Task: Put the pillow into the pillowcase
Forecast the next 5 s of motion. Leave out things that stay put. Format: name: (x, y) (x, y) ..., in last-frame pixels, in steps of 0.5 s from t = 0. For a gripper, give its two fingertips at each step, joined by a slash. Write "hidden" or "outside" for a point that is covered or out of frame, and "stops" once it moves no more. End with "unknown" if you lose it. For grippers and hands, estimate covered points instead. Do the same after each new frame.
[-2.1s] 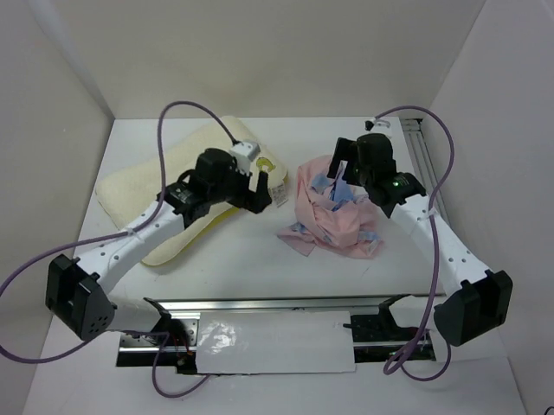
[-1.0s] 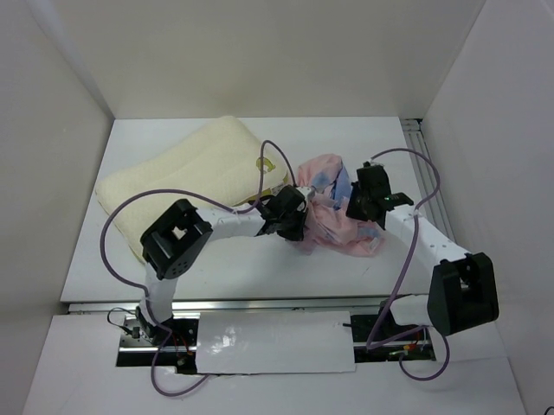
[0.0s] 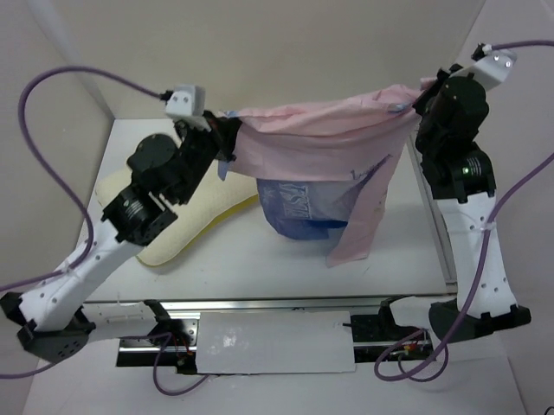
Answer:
cream pillow with yellow side: (189, 188) (189, 188) (189, 188) (189, 188) (189, 188) (189, 188) (189, 188) (189, 188) (188, 188) (176, 185) (149, 197)
pink and blue pillowcase: (324, 161) (326, 80) (305, 140) (284, 178) (280, 183) (284, 184) (291, 186) (326, 198) (330, 199) (323, 202) (315, 216)
robot's left gripper: (238, 116)/(238, 116) (234, 17)/(234, 17) (232, 94)/(232, 94) (175, 130)/(193, 123) (171, 150)/(196, 141) (161, 184)/(188, 173) (153, 188)/(180, 176) (165, 195)/(193, 186) (193, 203)/(220, 200) (172, 206)/(172, 206) (134, 217)/(150, 207)
robot's right gripper: (438, 83)/(438, 83) outside (384, 90)/(386, 90) (282, 205)/(306, 195) (340, 171)/(367, 174) (338, 172)/(361, 172) (376, 180)/(376, 180) (423, 208)/(423, 208) (375, 178)/(399, 185) (326, 187)/(350, 190) (347, 187)/(370, 193)

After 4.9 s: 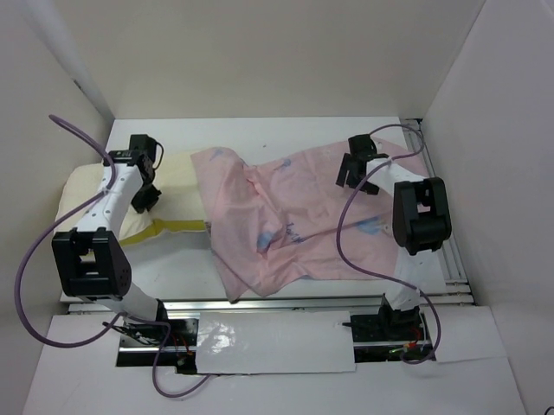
cream pillow with yellow side: (148, 196) (156, 202) (157, 202) (157, 202) (157, 203) (158, 204) (157, 193) (154, 187) (152, 192) stops
pink and blue pillowcase: (314, 215) (323, 218) (323, 218) (334, 214) (351, 209) (353, 207) (354, 207) (348, 207) (337, 205) (332, 204) (332, 204)
robot's left gripper: (140, 213)/(146, 210) (150, 208)/(177, 195) (173, 197)/(201, 188) (176, 195)/(204, 186) (187, 193)/(216, 188) (218, 202)/(230, 201) (214, 191)/(214, 191) (192, 181)/(192, 181) (190, 186)/(190, 186) (194, 189)/(194, 189) (196, 190)/(196, 190)
robot's right gripper: (345, 186)/(367, 192) (312, 187)/(336, 184) (272, 193)/(294, 186) (308, 178)/(308, 178) (356, 171)/(366, 173) (317, 168)/(343, 166) (279, 180)/(302, 175) (266, 195)/(271, 193) (210, 198)/(228, 190) (252, 172)/(276, 166) (282, 191)/(304, 186)

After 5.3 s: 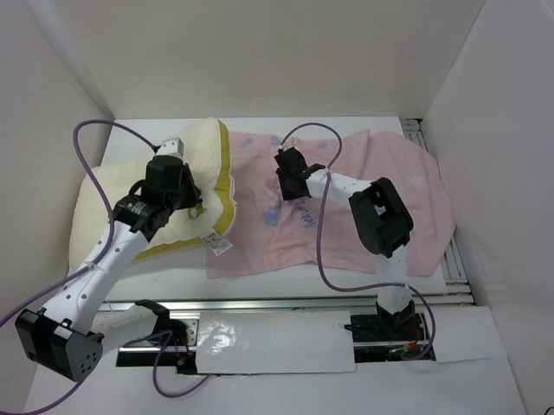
cream pillow with yellow side: (155, 196) (173, 199) (179, 215) (190, 211) (201, 195) (205, 177) (207, 170) (208, 170) (208, 173) (212, 187) (212, 196)
pink and blue pillowcase: (332, 204) (333, 203) (334, 204) (340, 203) (343, 204) (342, 206) (341, 207) (341, 207) (341, 208) (338, 213) (334, 219)
robot's left gripper: (197, 190)/(197, 190) (221, 195)/(221, 195) (237, 222)/(237, 222) (249, 229)/(249, 229) (251, 196)/(251, 196) (257, 181)/(257, 181) (258, 172)/(258, 172) (258, 173)/(258, 173) (257, 176)/(257, 176) (258, 194)/(258, 194) (262, 218)/(262, 218)
robot's right gripper: (287, 196)/(293, 194) (288, 183)/(288, 183) (289, 179)/(289, 179) (281, 175)/(281, 175) (282, 184)/(282, 184) (286, 203)/(287, 203) (293, 215)/(311, 211) (293, 211)/(294, 211) (279, 203)/(279, 203) (285, 171)/(287, 171) (283, 177)/(303, 177)

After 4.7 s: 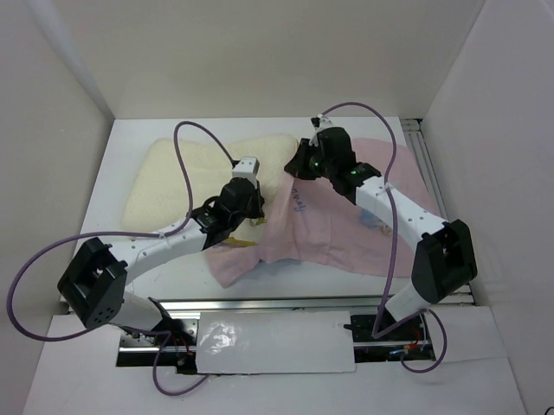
cream pillow with yellow side: (213, 191) (212, 197) (210, 201) (208, 203) (205, 213) (203, 230) (205, 239) (206, 237) (199, 235) (199, 235) (210, 221)
pink and blue pillowcase: (338, 215) (333, 221) (330, 224) (333, 226) (339, 226) (344, 226) (342, 226) (335, 224) (329, 225) (329, 225) (338, 218)
robot's left gripper: (262, 199)/(262, 199) (262, 218)/(262, 218) (259, 219)/(259, 219) (257, 221)/(257, 221) (261, 237)/(261, 237) (264, 248)/(264, 248) (274, 256)/(274, 256) (273, 235)/(273, 235) (246, 229)/(270, 235) (214, 229)/(241, 224) (244, 216)/(244, 216)
robot's right gripper: (285, 168)/(286, 168) (292, 180)/(312, 180) (292, 196)/(301, 196) (308, 202)/(308, 202) (294, 176)/(294, 176) (303, 174)/(303, 174) (270, 179)/(270, 179) (271, 188)/(278, 182) (293, 174)/(315, 169) (271, 193)/(290, 187) (268, 189)/(287, 183)

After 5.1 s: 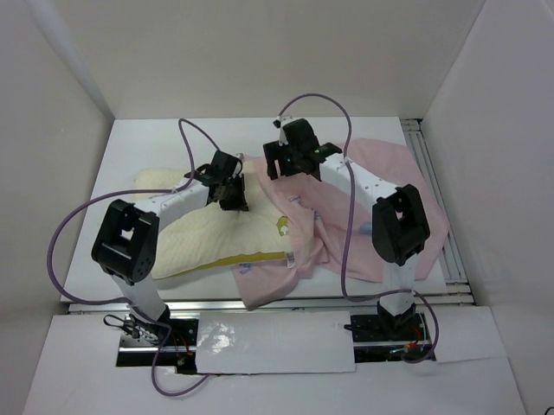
cream pillow with yellow side: (212, 218) (213, 211) (212, 210) (210, 210) (209, 210) (208, 211) (210, 212) (215, 217) (218, 216) (225, 214) (225, 214)
pink and blue pillowcase: (340, 217) (341, 215) (341, 215) (340, 215) (340, 215) (340, 215) (333, 214) (325, 211) stops
robot's left gripper: (247, 209)/(247, 209) (247, 202)/(247, 202) (244, 201)/(244, 201) (244, 201)/(244, 201) (244, 202)/(244, 202) (243, 202)/(243, 202) (244, 200)/(244, 200) (250, 197)/(250, 197) (246, 191)/(251, 191) (234, 191)/(260, 193) (243, 234)/(267, 249)
robot's right gripper: (268, 174)/(288, 168) (261, 166)/(278, 157) (259, 173)/(276, 161) (257, 171)/(274, 161) (264, 177)/(269, 174) (257, 170)/(257, 170) (254, 156)/(254, 156) (231, 159)/(231, 159) (234, 171)/(238, 170) (293, 157)/(312, 159) (310, 206)/(330, 206)

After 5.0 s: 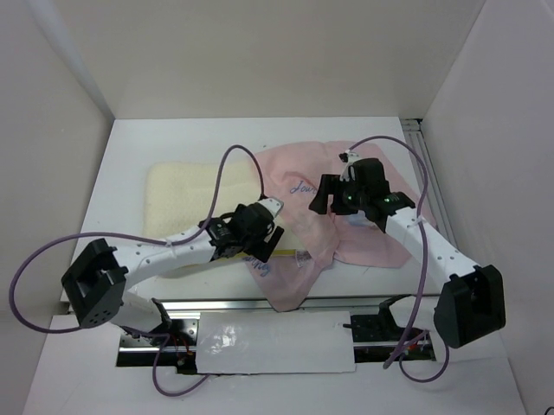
cream pillow with yellow side: (225, 214) (231, 197) (236, 188) (240, 187) (245, 181) (247, 180) (249, 185) (249, 186) (250, 187) (249, 189) (246, 190)
pink and blue pillowcase: (325, 210) (333, 198) (338, 191) (340, 188) (341, 186) (341, 186) (342, 188) (341, 190) (336, 197) (334, 202) (334, 203)
robot's left gripper: (243, 234)/(267, 249) (266, 221)/(266, 221) (271, 207)/(271, 207) (274, 204)/(274, 204) (291, 185)/(291, 185) (273, 191)/(273, 191) (285, 194)/(285, 194) (288, 189)/(288, 189) (282, 188)/(282, 188) (245, 213)/(270, 206) (198, 204)/(223, 192)
robot's right gripper: (310, 206)/(330, 206) (318, 207)/(338, 207) (317, 218)/(338, 217) (326, 217)/(326, 217) (291, 190)/(291, 190) (275, 193)/(275, 193) (290, 203)/(290, 203) (269, 206)/(269, 206) (248, 219)/(249, 214) (275, 210)/(290, 192) (288, 189)/(312, 180)

